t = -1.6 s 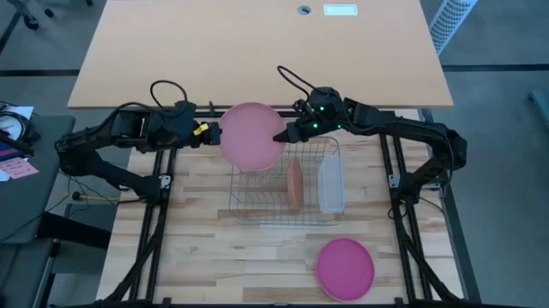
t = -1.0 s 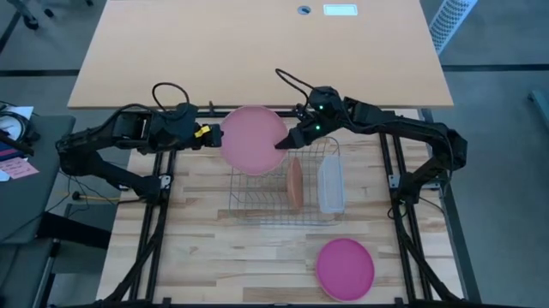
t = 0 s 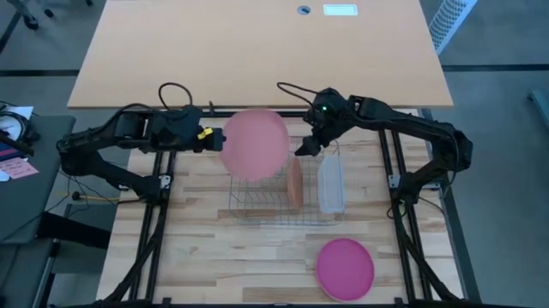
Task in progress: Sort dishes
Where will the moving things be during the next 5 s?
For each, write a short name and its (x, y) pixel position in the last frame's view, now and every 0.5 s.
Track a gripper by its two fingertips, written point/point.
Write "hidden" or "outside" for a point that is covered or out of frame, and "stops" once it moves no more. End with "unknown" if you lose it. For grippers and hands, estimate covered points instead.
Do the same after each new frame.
light pink plate: (255, 145) (265, 150) (276, 155) (291, 151) (296, 136) (293, 127) (290, 129) stops
robot's left gripper: (226, 138)/(226, 138) (229, 143)/(229, 143) (244, 137)/(244, 137) (261, 141)/(261, 141) (267, 126)/(267, 126) (256, 122)/(256, 122) (256, 121)/(256, 121) (255, 123)/(255, 123) stops
robot's right gripper: (294, 155)/(301, 149) (310, 159)/(318, 154) (334, 142)/(340, 135) (346, 147)/(352, 138) (336, 130)/(339, 123) (325, 123)/(331, 118) (310, 132)/(318, 128) (303, 136)/(306, 134) (304, 137)/(304, 137) (304, 137)/(304, 137) (305, 133)/(306, 132)

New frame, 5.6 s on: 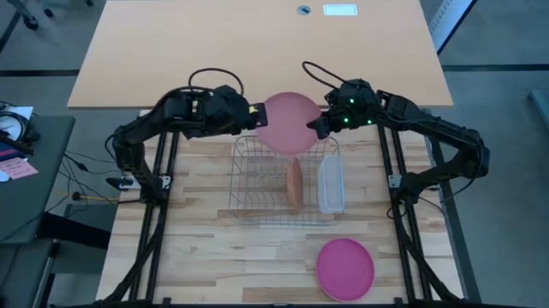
light pink plate: (289, 124) (289, 124) (289, 124) (292, 120) (293, 84) (311, 28) (299, 37) (291, 46) (290, 52) (287, 58) (285, 64)
robot's left gripper: (251, 120)/(259, 118) (240, 113)/(247, 111) (243, 123)/(249, 123) (233, 93)/(238, 92) (227, 49)/(230, 50) (252, 42)/(259, 45) (252, 27)/(264, 31) (245, 39)/(257, 40) (251, 45)/(256, 46) (253, 48)/(253, 48) (250, 51)/(250, 51)
robot's right gripper: (308, 125)/(309, 125) (308, 126)/(309, 126) (307, 126)/(307, 126) (308, 125)/(308, 125) (303, 98)/(303, 98) (314, 52)/(313, 52) (305, 62)/(304, 63) (303, 66)/(302, 66) (299, 74)/(299, 74) (298, 76)/(299, 76) (297, 82)/(297, 82)

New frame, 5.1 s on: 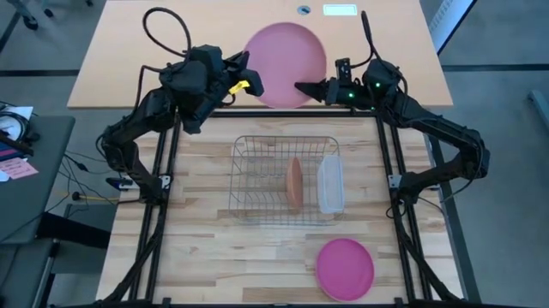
light pink plate: (285, 65) (269, 68) (260, 90) (257, 125) (253, 160) (252, 174) (252, 175) (259, 183) (268, 187) (274, 179) (274, 177)
robot's left gripper: (246, 51)/(246, 51) (226, 46)/(226, 46) (232, 102)/(232, 102) (239, 146)/(239, 146) (245, 152)/(245, 152) (245, 166)/(245, 166) (247, 165)/(247, 165) (248, 164)/(248, 164) (254, 144)/(256, 145) (233, 126)/(239, 128) (232, 134)/(239, 137)
robot's right gripper: (296, 84)/(297, 84) (302, 96)/(304, 97) (324, 130)/(331, 126) (325, 125)/(323, 116) (309, 178)/(299, 165) (281, 186)/(275, 172) (276, 192)/(272, 185) (275, 193)/(274, 191) (277, 196)/(277, 196) (268, 166)/(268, 166) (271, 157)/(271, 157)

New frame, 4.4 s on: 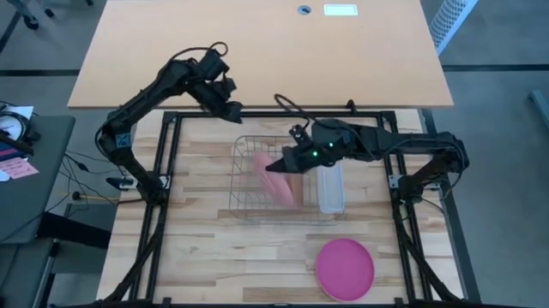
light pink plate: (274, 180) (274, 178) (277, 178) (277, 180) (277, 181) (277, 181) (280, 182) stops
robot's left gripper: (236, 123)/(242, 125) (232, 133)/(238, 136) (234, 135)/(240, 138) (235, 135)/(241, 138) (233, 137)/(238, 140) (233, 136)/(238, 140) (233, 136)/(238, 140) (231, 139)/(236, 143) (230, 150)/(236, 153) (237, 156)/(244, 159) (232, 152)/(239, 156)
robot's right gripper: (268, 173)/(268, 173) (273, 157)/(273, 157) (273, 163)/(273, 163) (270, 159)/(270, 159) (269, 163)/(269, 163) (269, 163)/(269, 163) (271, 166)/(271, 166) (275, 167)/(275, 167) (276, 168)/(276, 168) stops

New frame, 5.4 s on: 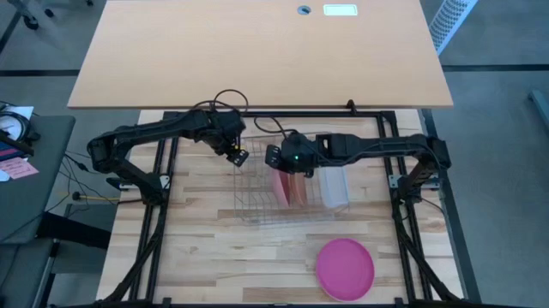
light pink plate: (281, 181) (280, 179) (280, 175) (282, 170) (283, 174) stops
robot's left gripper: (229, 152)/(236, 157) (222, 153)/(229, 159) (221, 154)/(227, 160) (220, 154)/(227, 161) (220, 155)/(226, 161) (220, 156)/(226, 162) (221, 152)/(227, 159) (215, 153)/(221, 160) (214, 148)/(220, 155) stops
robot's right gripper: (272, 167)/(272, 167) (273, 166)/(274, 166) (273, 156)/(273, 156) (279, 153)/(279, 153) (280, 159)/(280, 159) (277, 163)/(280, 163) (272, 160)/(281, 161) (269, 164)/(280, 164) (272, 167)/(282, 166) (291, 158)/(300, 154) (302, 160)/(309, 154)

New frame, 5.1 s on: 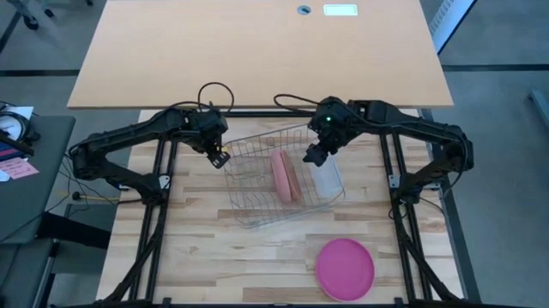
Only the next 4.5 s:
robot's left gripper: (214, 146)/(221, 153) (217, 134)/(224, 141) (242, 121)/(248, 126) (250, 126)/(255, 132) (253, 131)/(257, 137) (253, 135)/(257, 142) (255, 150)/(258, 157) (258, 158)/(260, 166) stops
robot's right gripper: (304, 160)/(310, 154) (318, 143)/(325, 138) (341, 150)/(350, 145) (370, 175)/(378, 169) (366, 215)/(371, 203) (355, 250)/(359, 238) (349, 245)/(352, 234) (350, 245)/(353, 234) (350, 246)/(352, 241) (350, 246)/(351, 244)

